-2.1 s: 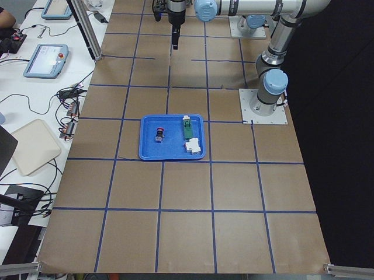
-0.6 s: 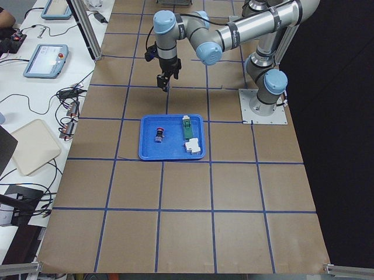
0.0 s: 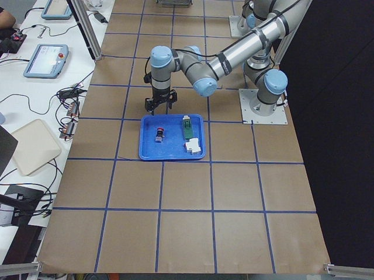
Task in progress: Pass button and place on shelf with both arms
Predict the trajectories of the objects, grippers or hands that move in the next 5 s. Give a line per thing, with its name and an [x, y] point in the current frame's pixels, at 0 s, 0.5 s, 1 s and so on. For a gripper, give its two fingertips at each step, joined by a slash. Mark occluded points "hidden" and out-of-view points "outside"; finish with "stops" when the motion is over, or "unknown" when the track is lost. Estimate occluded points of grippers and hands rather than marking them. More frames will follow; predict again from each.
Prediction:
red-capped push button: [160, 135] [160, 135] [160, 135] [160, 135] [160, 135] [159, 133] [157, 117] [156, 106] hidden hidden hidden
robot's left gripper: [154, 116]/[170, 110] [150, 126]/[167, 125] [152, 134]/[168, 134] [153, 138]/[169, 137] [155, 140]/[168, 139] [156, 139]/[164, 139] [155, 120]/[162, 120] [156, 85]/[162, 86] [158, 51]/[165, 52] [163, 22]/[169, 23] [169, 9]/[175, 10]

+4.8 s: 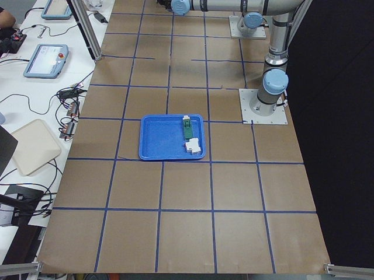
robot's left gripper: [166, 12]/[172, 13] [172, 5]/[179, 6] outside/[183, 0] outside stops

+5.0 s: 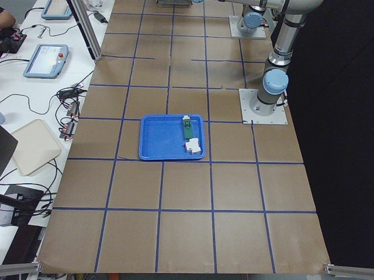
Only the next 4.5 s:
robot's left gripper: outside outside [172, 3]/[188, 3] [174, 25]/[189, 22] [171, 41]/[186, 37] [175, 50]/[186, 45] [178, 53]/[184, 45] [177, 52]/[179, 43] [172, 49]/[173, 40] [171, 48]/[171, 38]

